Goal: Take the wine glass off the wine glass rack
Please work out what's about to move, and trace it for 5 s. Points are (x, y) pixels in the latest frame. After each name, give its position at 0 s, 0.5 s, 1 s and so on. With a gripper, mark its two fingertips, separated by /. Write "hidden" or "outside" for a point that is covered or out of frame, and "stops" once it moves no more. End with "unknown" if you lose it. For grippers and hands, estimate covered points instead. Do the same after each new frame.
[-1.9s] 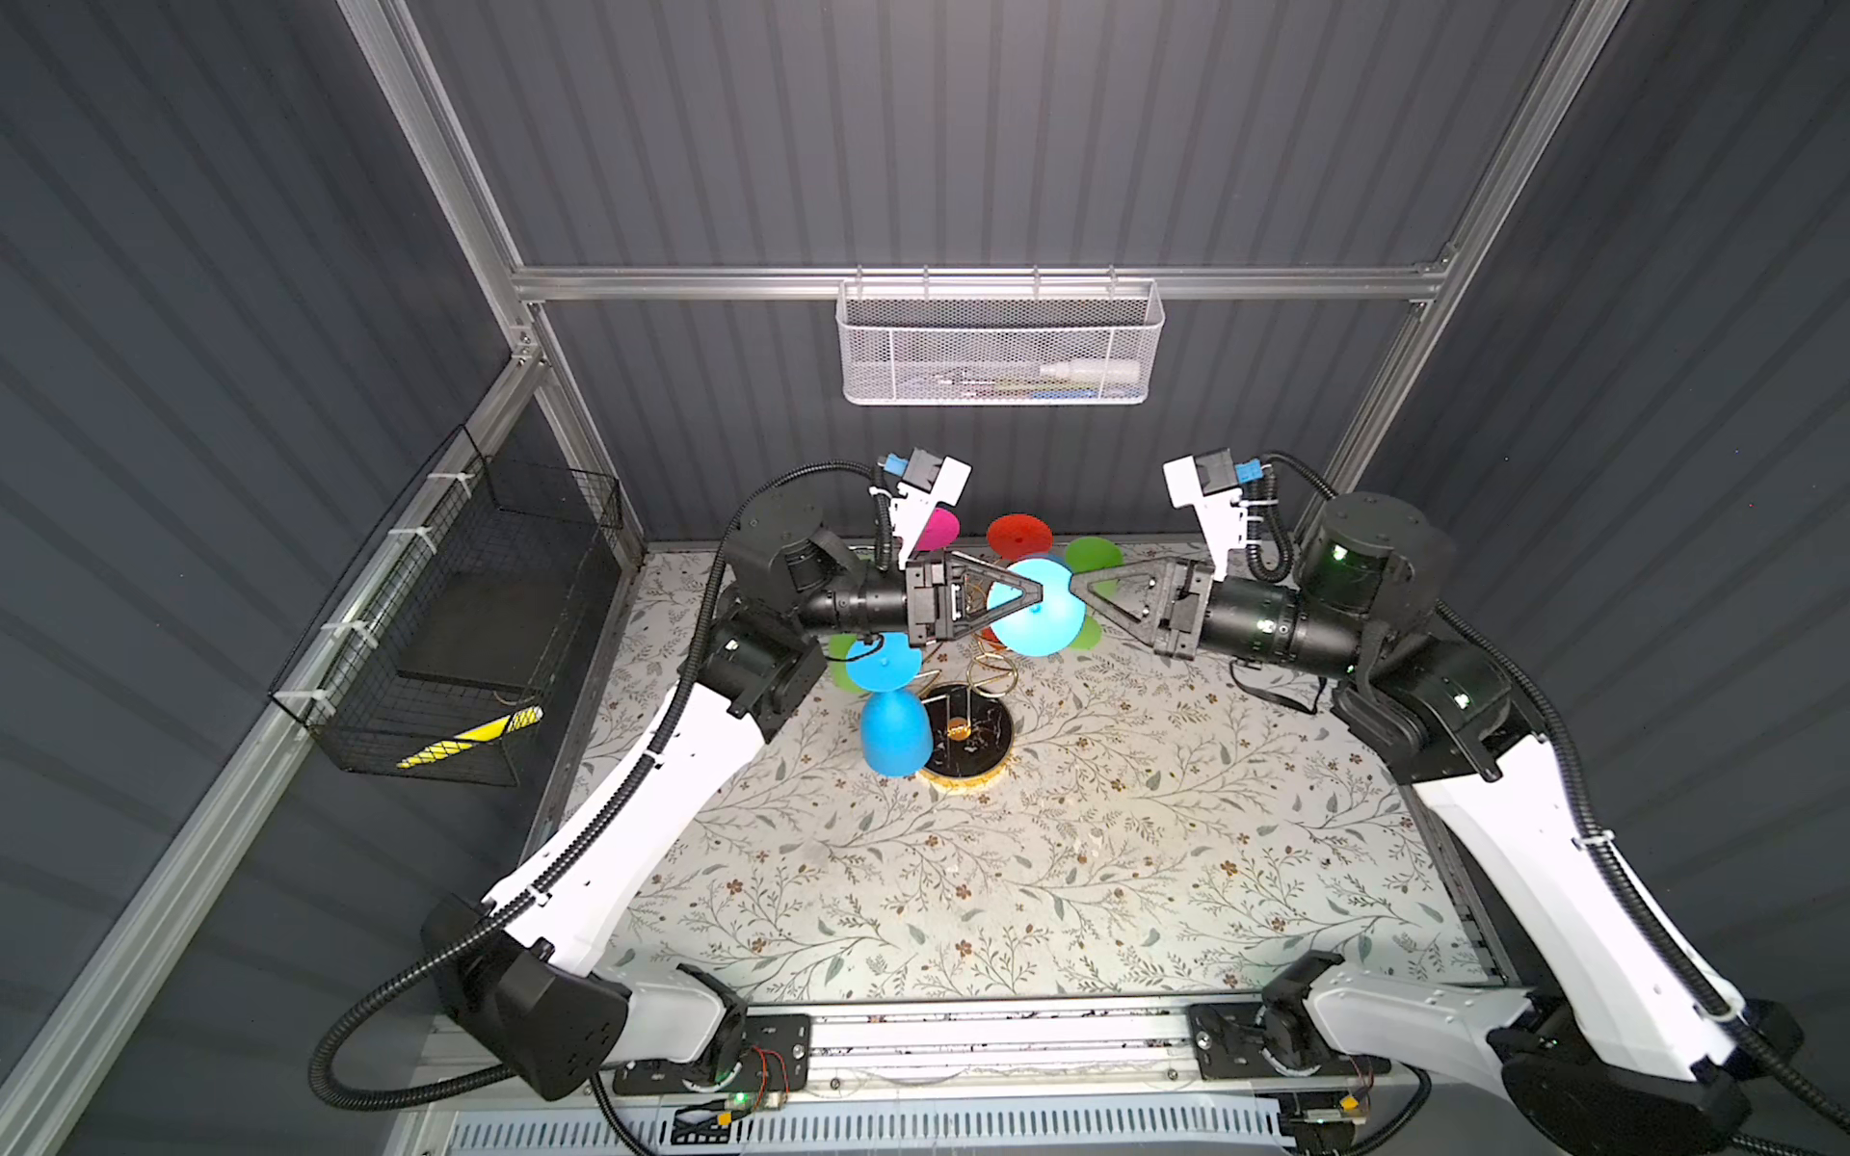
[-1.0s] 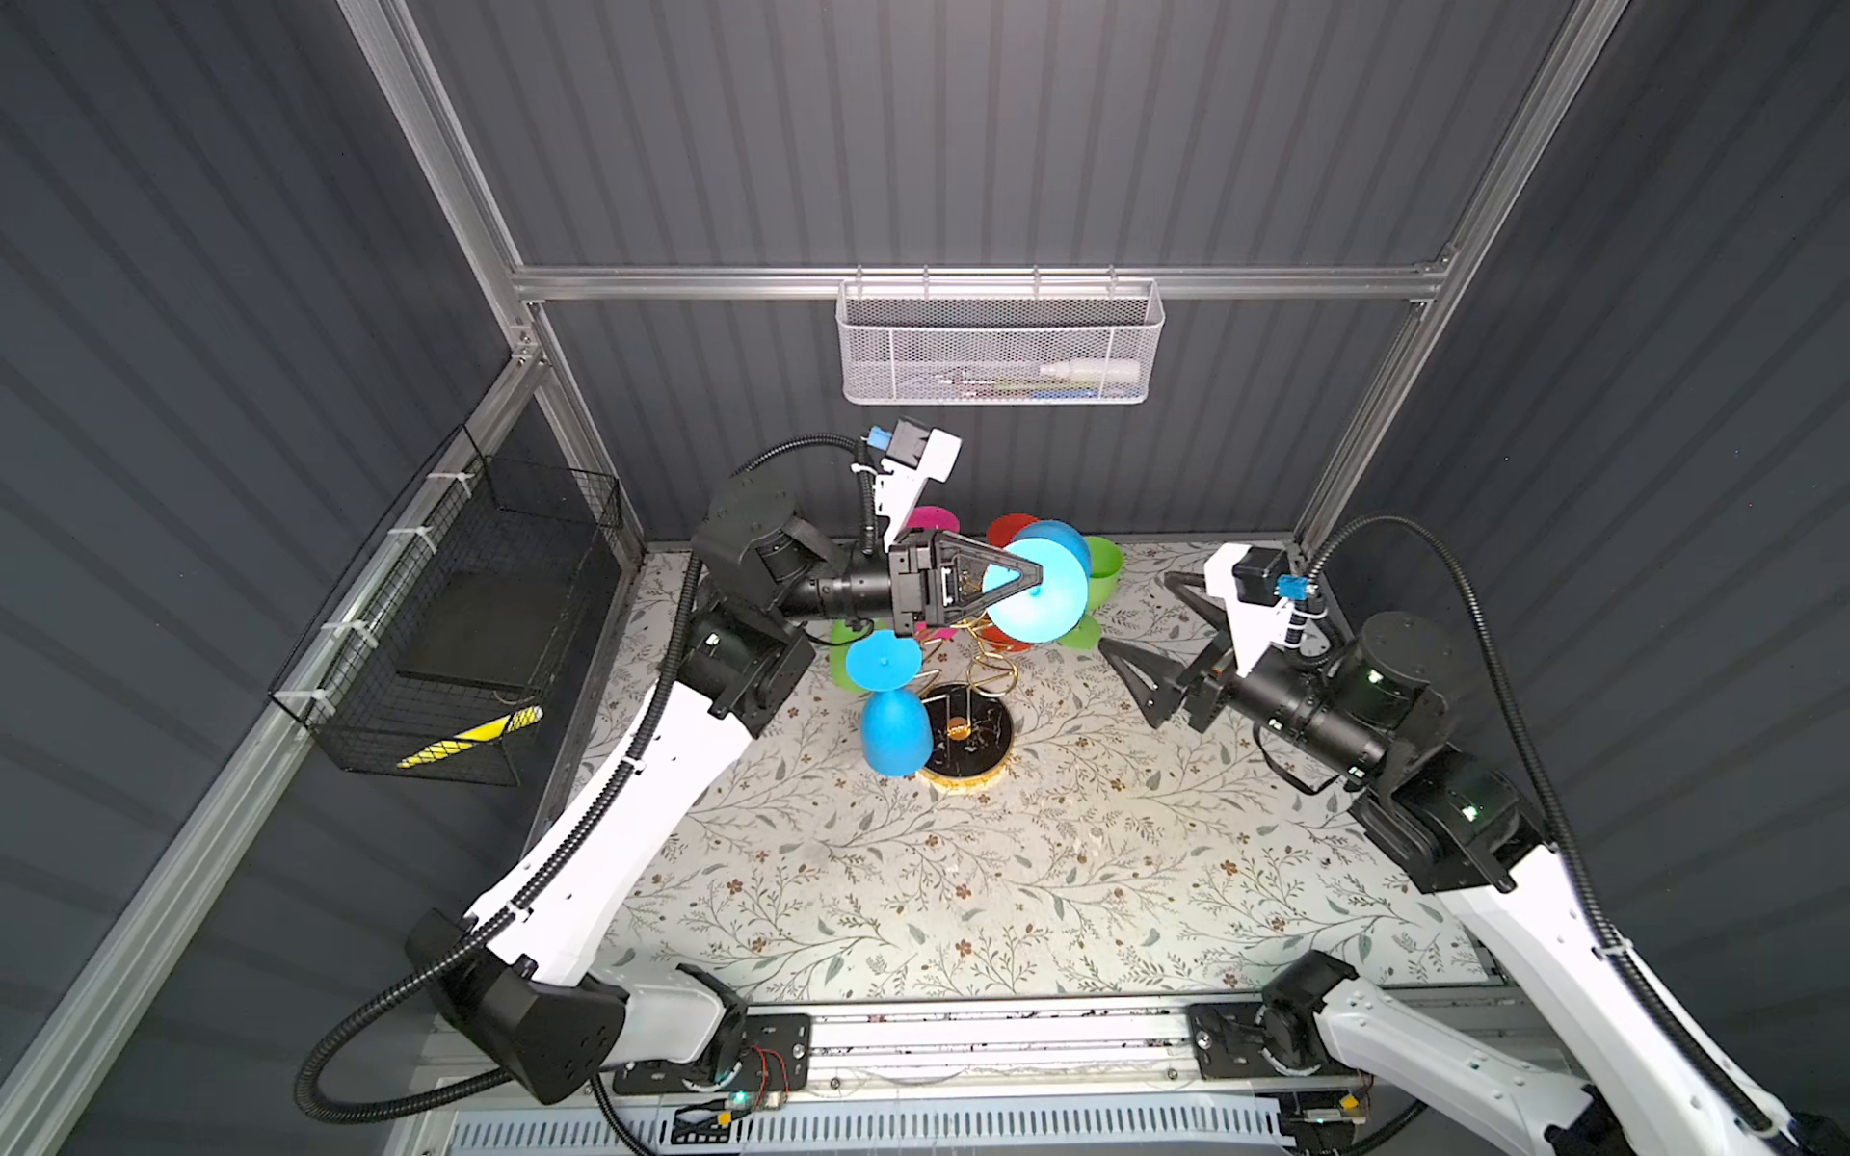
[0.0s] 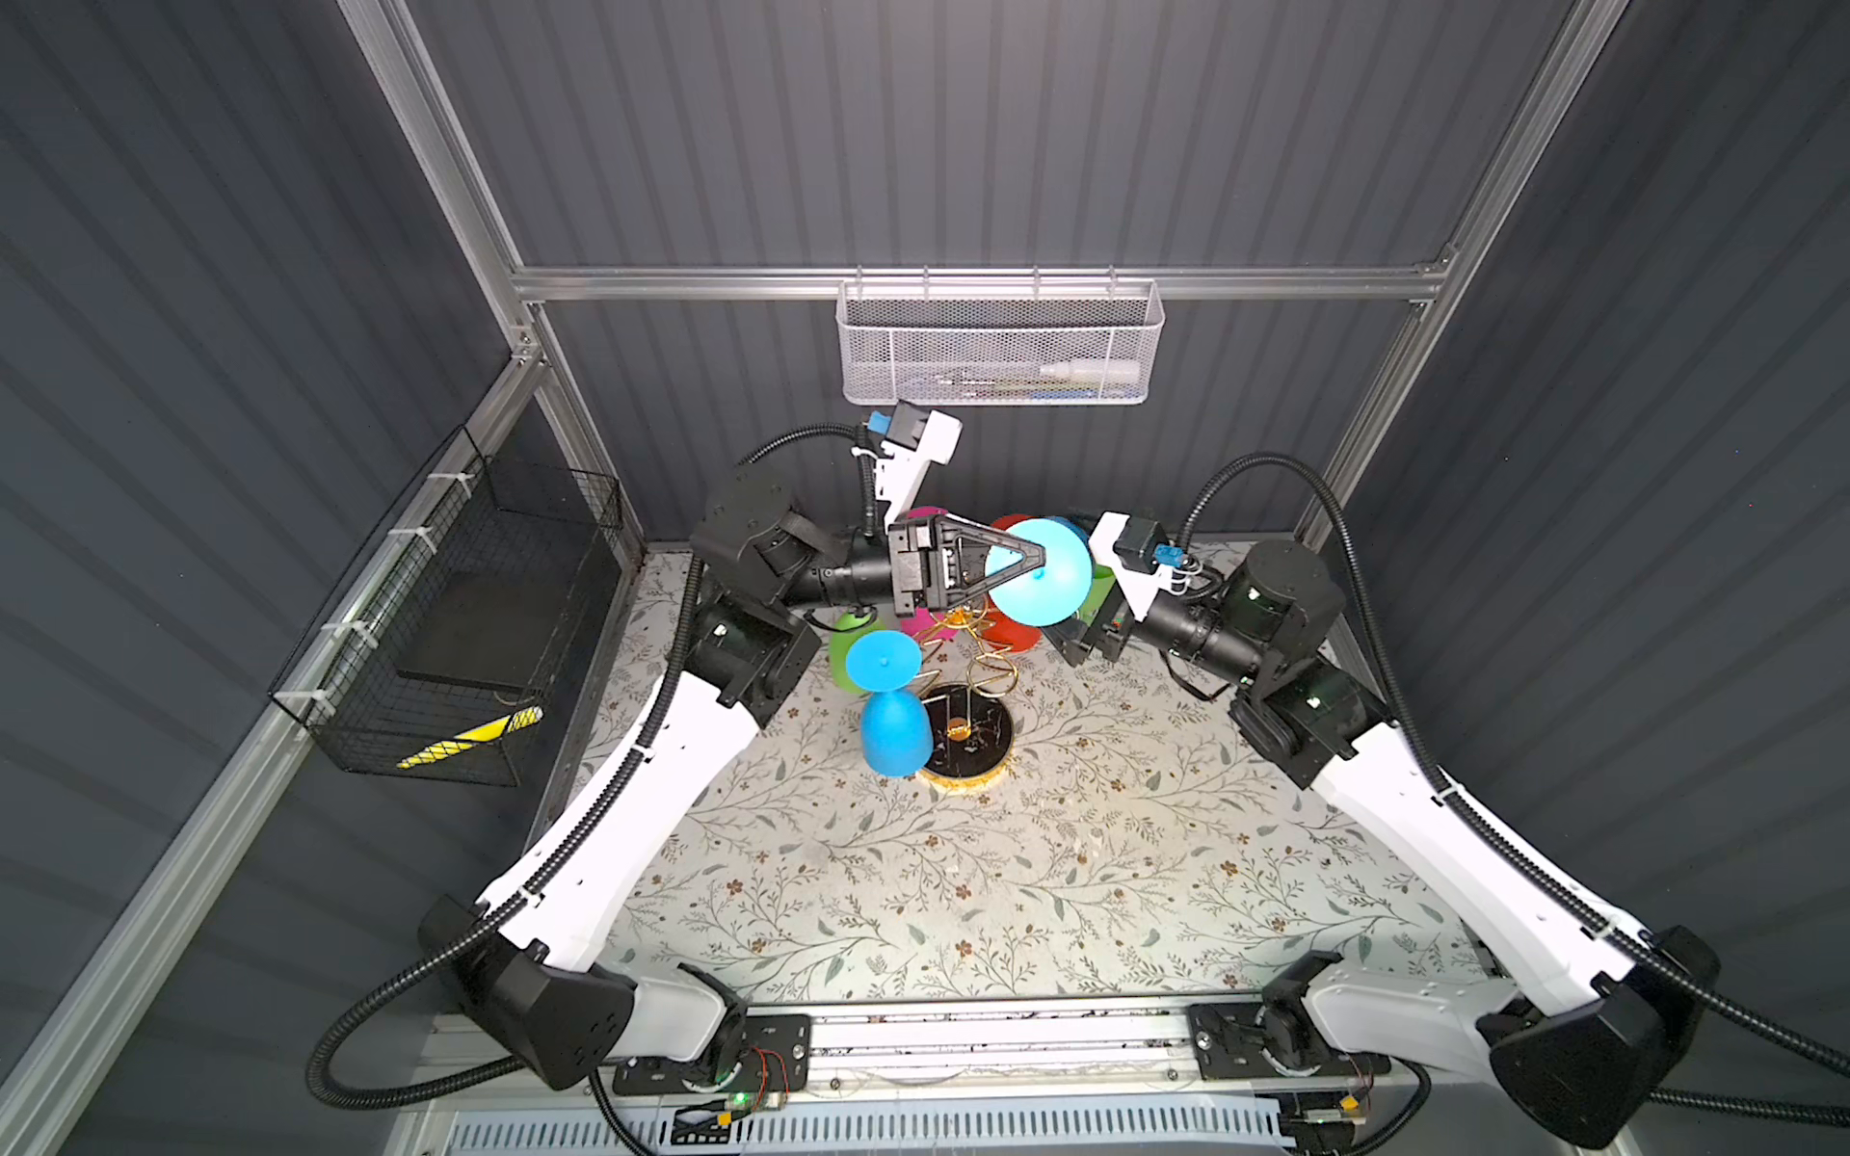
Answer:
blue plastic wine glass: (1044, 575) (1047, 566) (1072, 561) (1101, 566) (1074, 601) (1044, 617) (1029, 615) (1024, 599) (1020, 584) stops
robot's left gripper: (1043, 556)/(1043, 557) (1041, 544)/(1041, 544) (1012, 538)/(1021, 564) (917, 514)/(966, 559) (947, 515)/(981, 568) (974, 524)/(1000, 575) (984, 548)/(988, 555) (947, 549)/(950, 552) (921, 554)/(924, 556) stops
robot's right gripper: (1014, 597)/(1064, 513) (1015, 590)/(1058, 518) (1030, 607)/(1070, 545) (1071, 607)/(1114, 559) (1047, 642)/(1088, 603) (1015, 660)/(1052, 621) (1007, 663)/(1045, 627) (1030, 666)/(1079, 619) (1103, 646)/(1138, 608) (1074, 590)/(1096, 575) (1074, 574)/(1076, 573)

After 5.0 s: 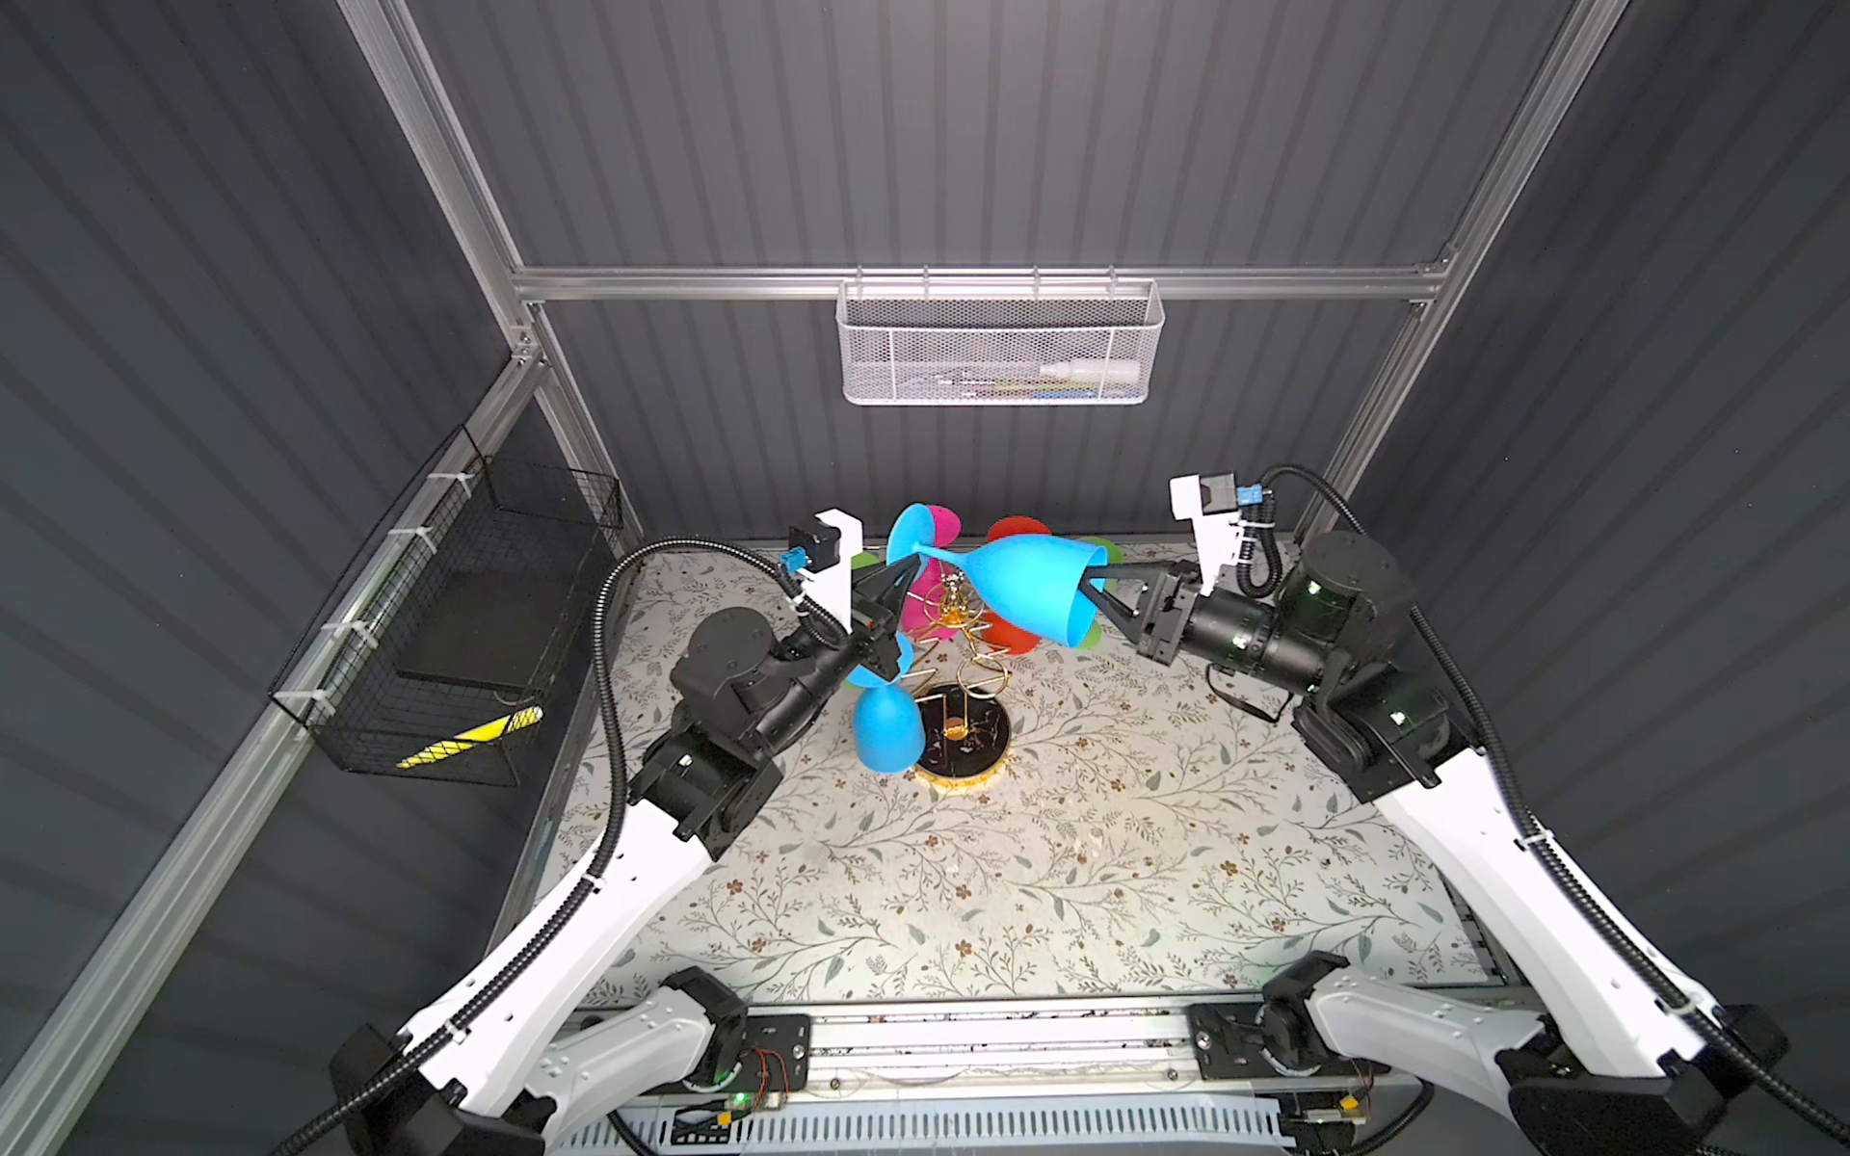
blue plastic wine glass: (1012, 578) (1068, 568) (1193, 624) (1194, 683) (1179, 643) (1165, 599) stops
robot's left gripper: (915, 558)/(919, 560) (876, 549)/(927, 570) (797, 557)/(880, 574) (695, 603)/(788, 595) (637, 635)/(733, 613) (639, 636)/(735, 613) (642, 635)/(739, 612) (662, 631)/(752, 608) (726, 632)/(792, 612) (775, 649)/(805, 625) (832, 660)/(849, 644)
robot's right gripper: (1074, 574)/(1076, 573) (1116, 572)/(1116, 572) (1264, 624)/(1265, 624) (1242, 685)/(1243, 685) (1219, 627)/(1220, 627) (1199, 579)/(1200, 579) (1183, 586)/(1196, 585) (1196, 542)/(1242, 545) (1181, 588)/(1239, 596) (1164, 614)/(1223, 623) (1159, 623)/(1215, 632)

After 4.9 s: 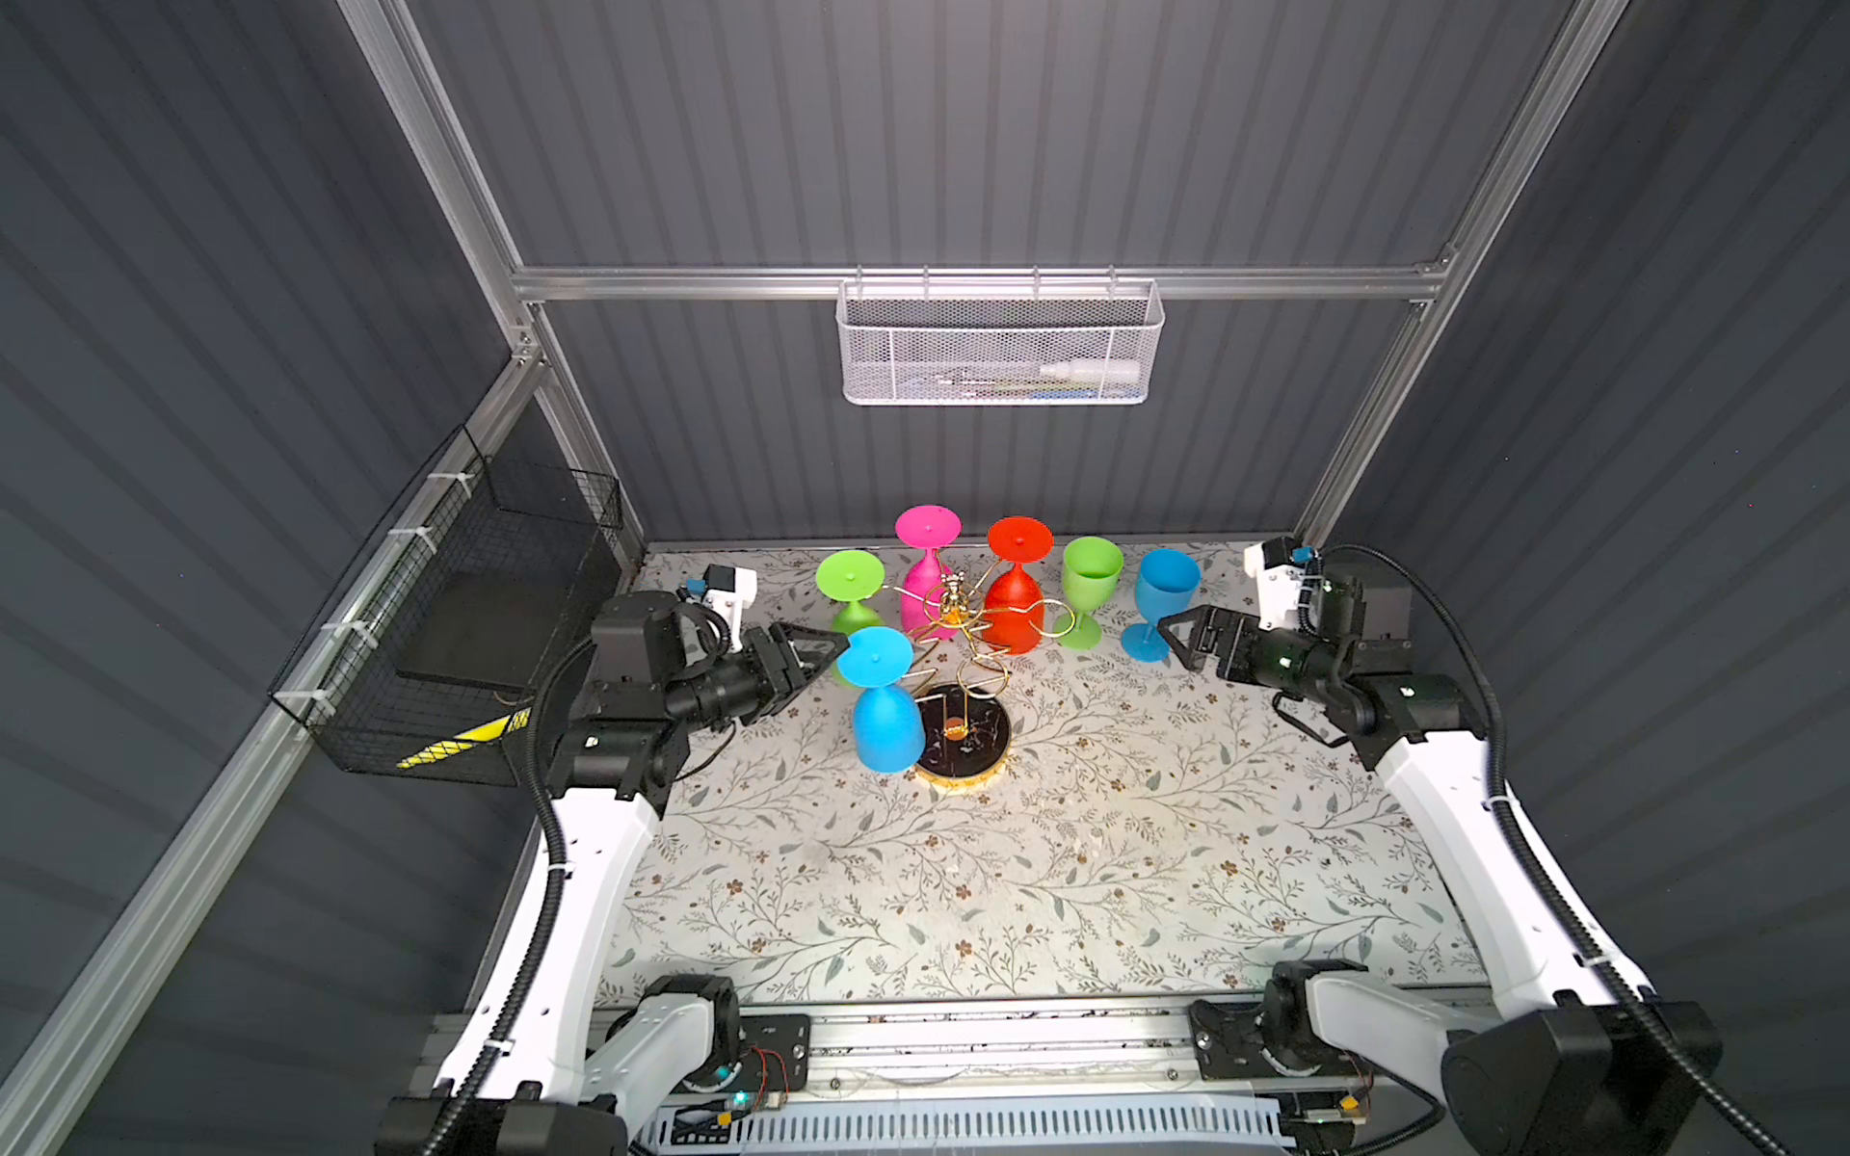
blue plastic wine glass: (882, 702) (882, 702) (880, 696) (875, 690) (870, 676) (870, 669) (887, 675) (891, 665) (886, 647) (881, 633) (879, 624)
green plastic wine glass: (853, 616) (853, 616) (854, 616) (855, 616) (853, 616) (853, 616) (855, 616) (861, 607) (870, 596) (876, 589) (879, 584)
robot's left gripper: (828, 659)/(845, 641) (844, 659)/(856, 646) (852, 656)/(858, 648) (854, 654)/(857, 651) (853, 648)/(854, 646) (851, 633)/(851, 632) (877, 644)/(878, 643) (879, 628)/(880, 627) (875, 609)/(876, 608) (872, 596)/(873, 595) (871, 586)/(873, 584)

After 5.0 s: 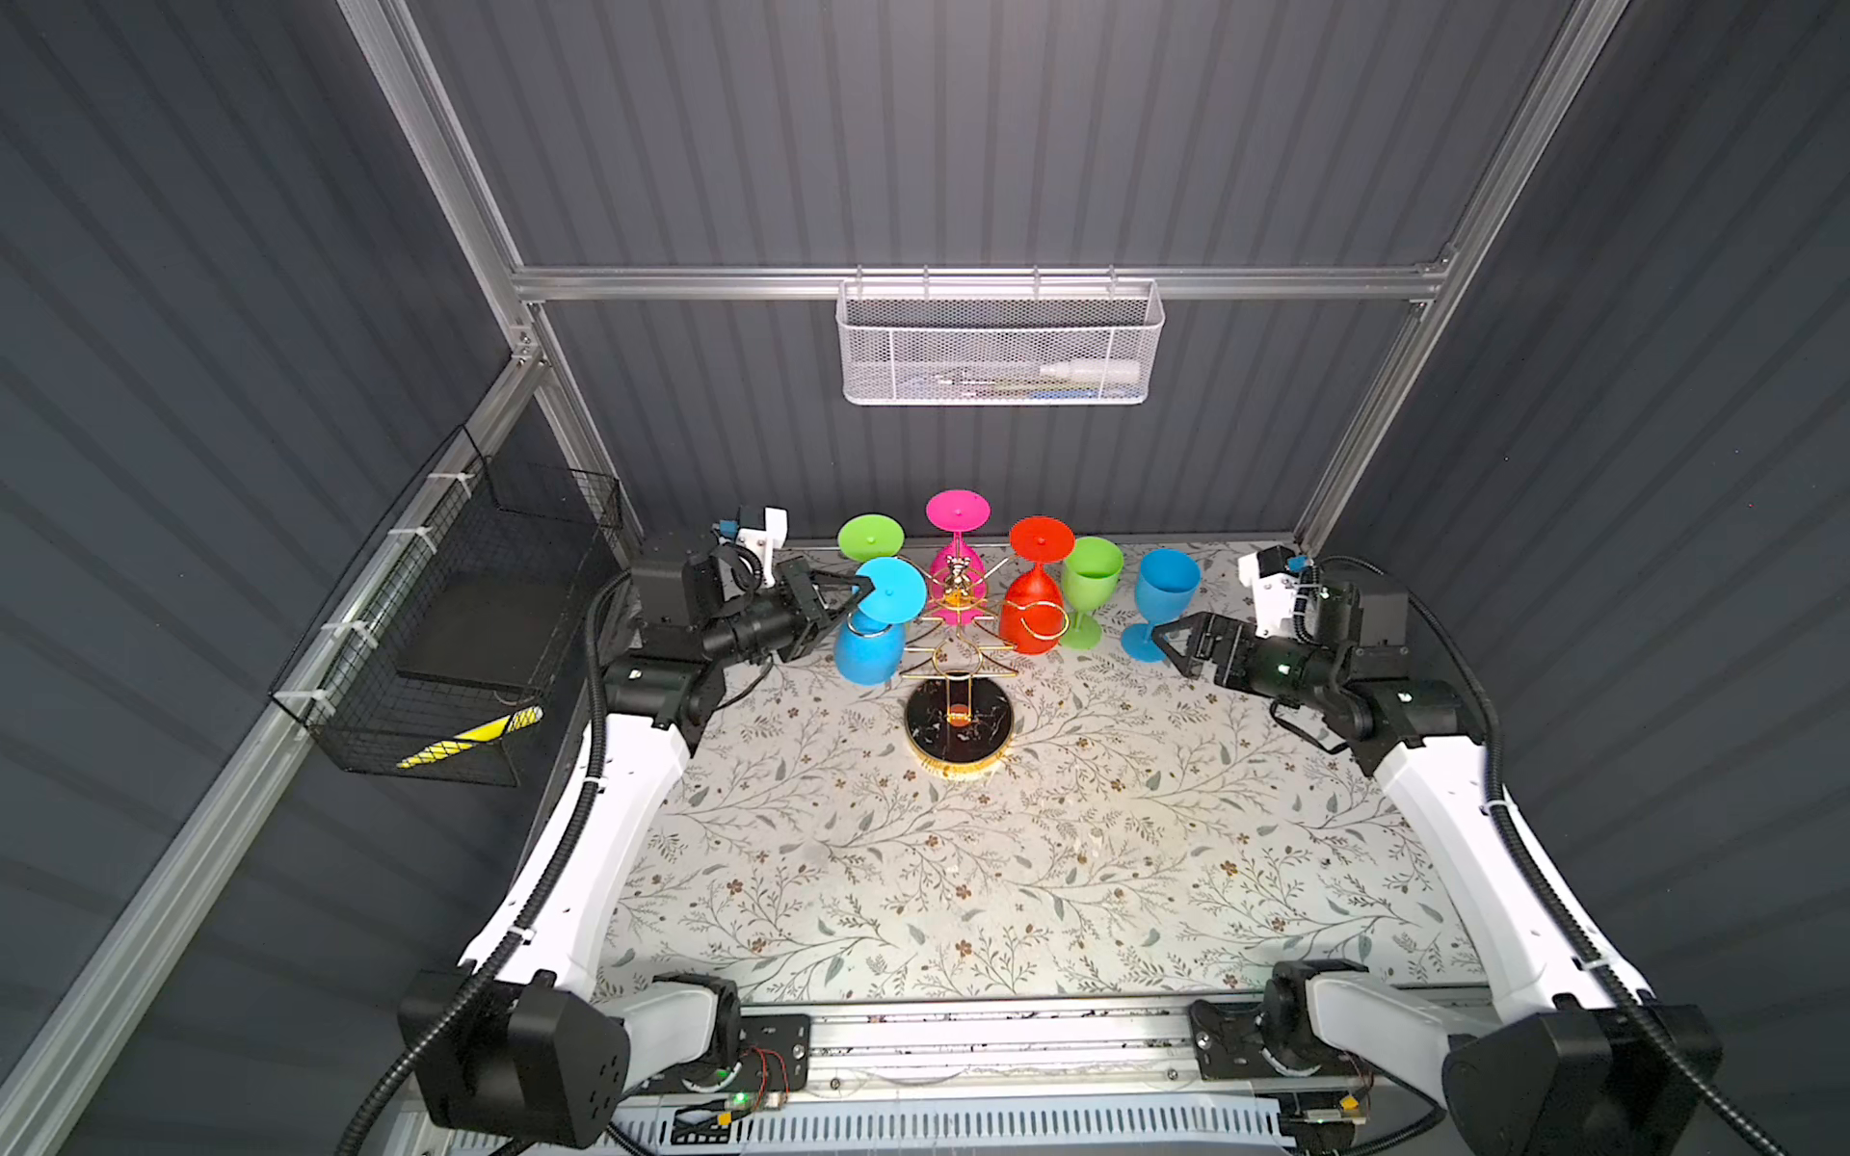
blue plastic wine glass: (879, 624) (879, 621) (870, 616) (815, 610) (775, 572) (821, 517) (868, 535) (915, 557) (934, 563) stops
robot's left gripper: (871, 586)/(873, 584) (874, 586)/(876, 585) (866, 579)/(868, 577) (830, 568)/(831, 566) (770, 543)/(772, 542) (802, 499)/(803, 498) (834, 507)/(834, 507) (897, 535)/(897, 534) stops
robot's right gripper: (1153, 631)/(1206, 642) (1158, 636)/(1211, 645) (1158, 638)/(1211, 648) (1158, 642)/(1212, 651) (1160, 644)/(1214, 650) (1159, 625)/(1207, 610) (1063, 644)/(1100, 576) (970, 618)/(1002, 536) (936, 610)/(964, 526) (918, 614)/(948, 532) (914, 607)/(942, 543)

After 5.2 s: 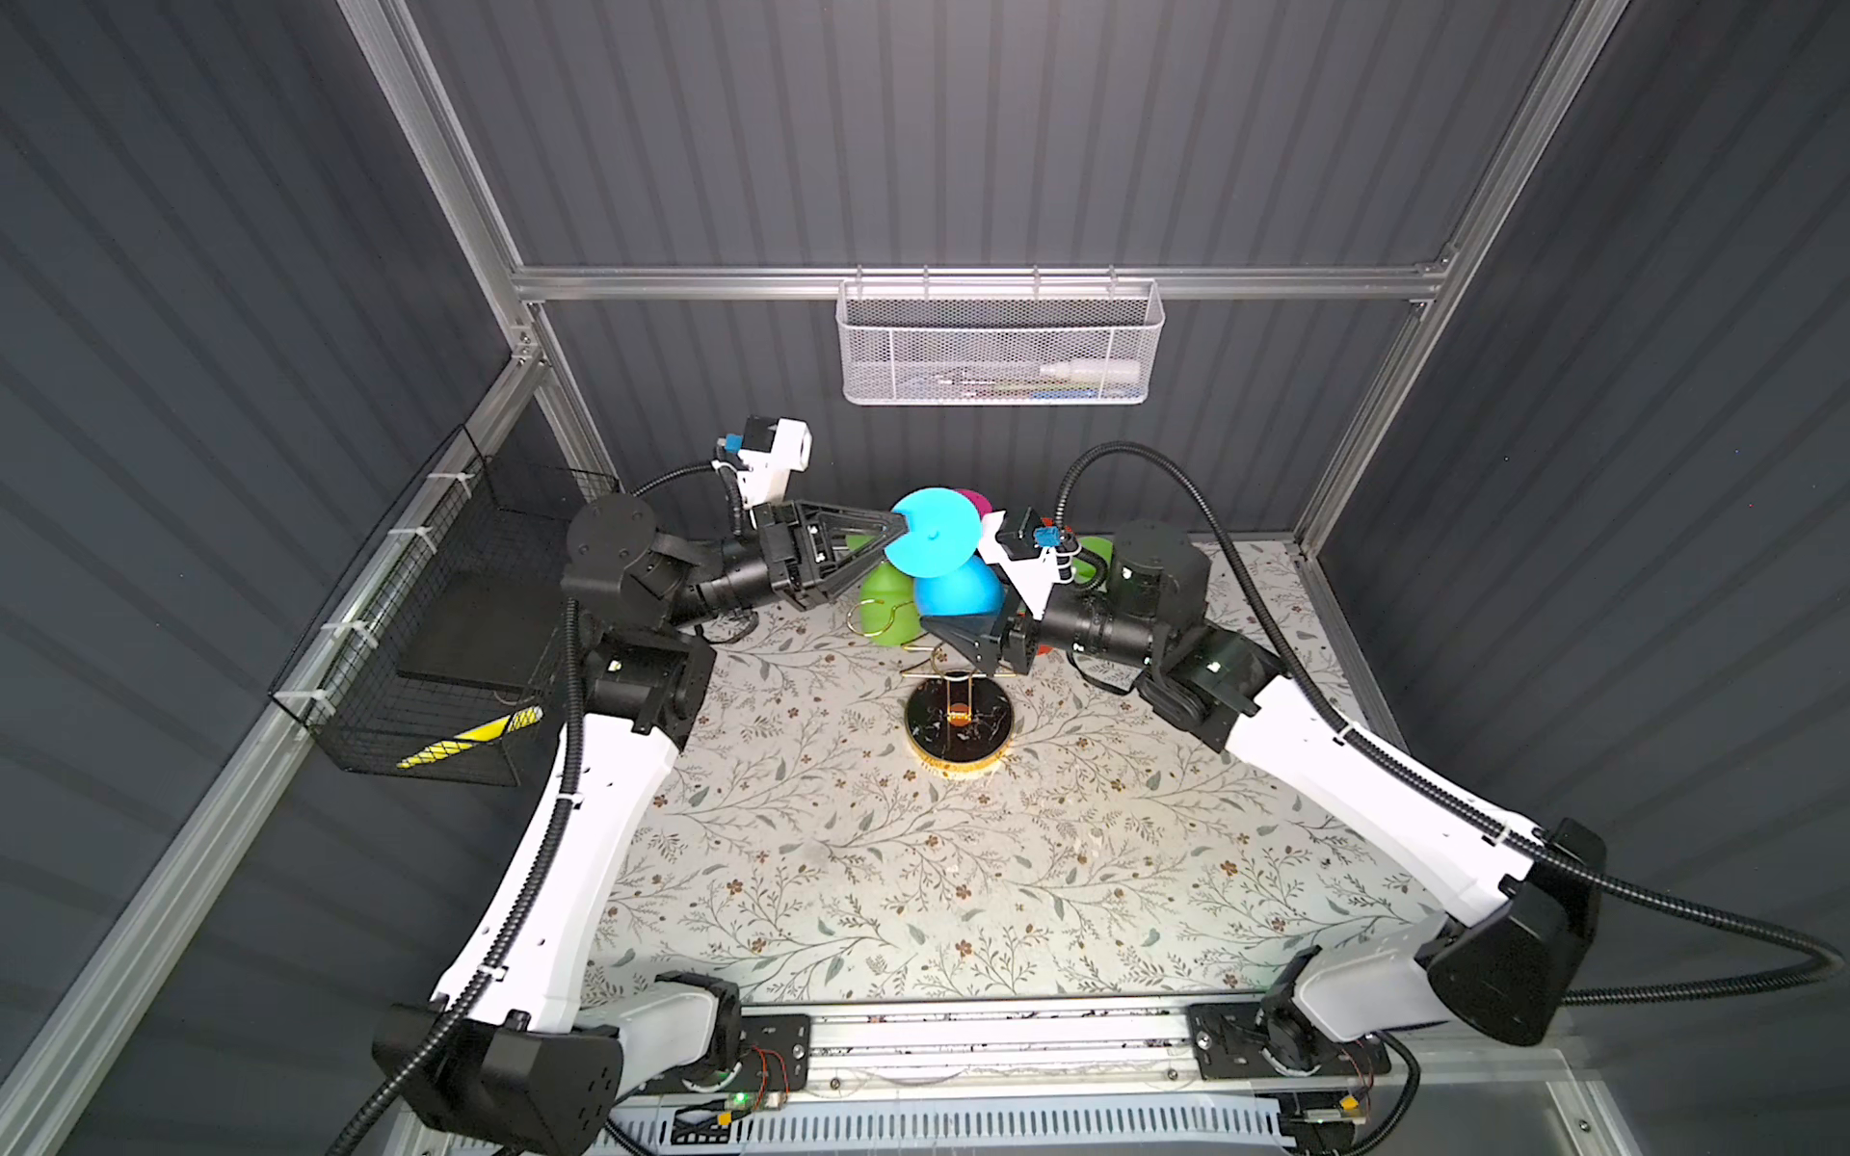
blue plastic wine glass: (948, 564) (1005, 600) (1042, 628) (1025, 630) (1014, 636) (1009, 640) (1008, 614) (996, 600) (991, 595) (991, 593) (1024, 600)
robot's left gripper: (903, 531)/(901, 522) (860, 532)/(882, 540) (881, 538)/(908, 575) (936, 551)/(959, 594) (947, 546)/(969, 585) (960, 562)/(964, 570) (934, 560)/(937, 563) (900, 577)/(903, 578) (900, 579)/(903, 580) (900, 579)/(902, 581) (877, 572)/(916, 591)
robot's right gripper: (923, 615)/(951, 554) (999, 642)/(1035, 595) (1018, 672)/(1056, 633) (1001, 670)/(1038, 636) (989, 682)/(1023, 649) (980, 684)/(1013, 655) (1012, 675)/(1054, 632) (1088, 658)/(1117, 623) (1066, 618)/(1086, 603) (1049, 602)/(1052, 599) (1079, 599)/(1079, 599)

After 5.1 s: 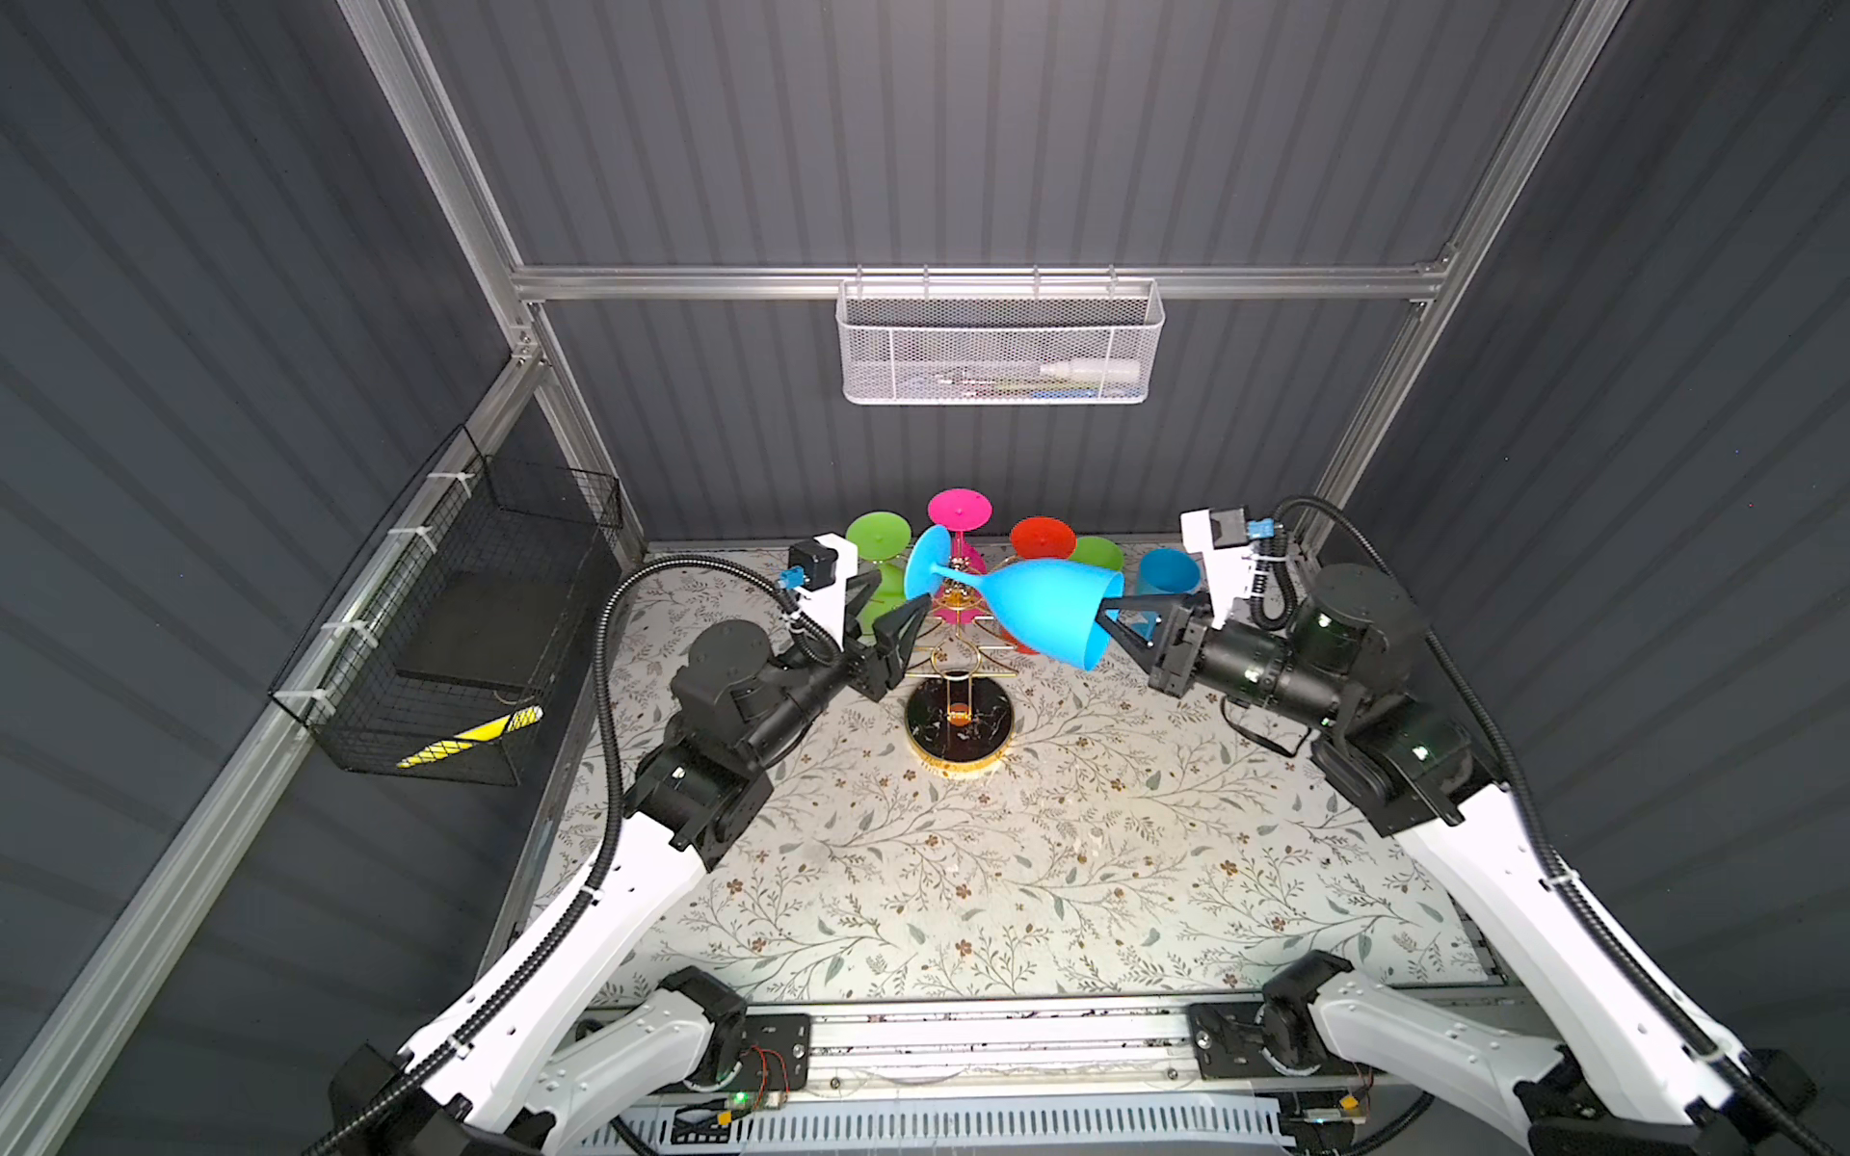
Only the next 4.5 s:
blue plastic wine glass: (1029, 601) (1190, 664) (1193, 732) (1198, 698) (1207, 660) (1214, 630) stops
robot's left gripper: (876, 573)/(922, 596) (768, 571)/(842, 577) (693, 615)/(778, 604) (687, 630)/(774, 618) (688, 632)/(776, 621) (682, 624)/(771, 613) (685, 623)/(774, 610) (709, 579)/(766, 557) (796, 570)/(819, 546) (813, 558)/(830, 535)
robot's right gripper: (1093, 603)/(1093, 603) (1279, 666)/(1280, 666) (1232, 725)/(1232, 725) (1261, 683)/(1262, 683) (1262, 623)/(1262, 623) (1253, 618)/(1263, 618) (1247, 604)/(1276, 608) (1251, 583)/(1304, 598) (1202, 639)/(1259, 654) (1128, 688)/(1183, 696)

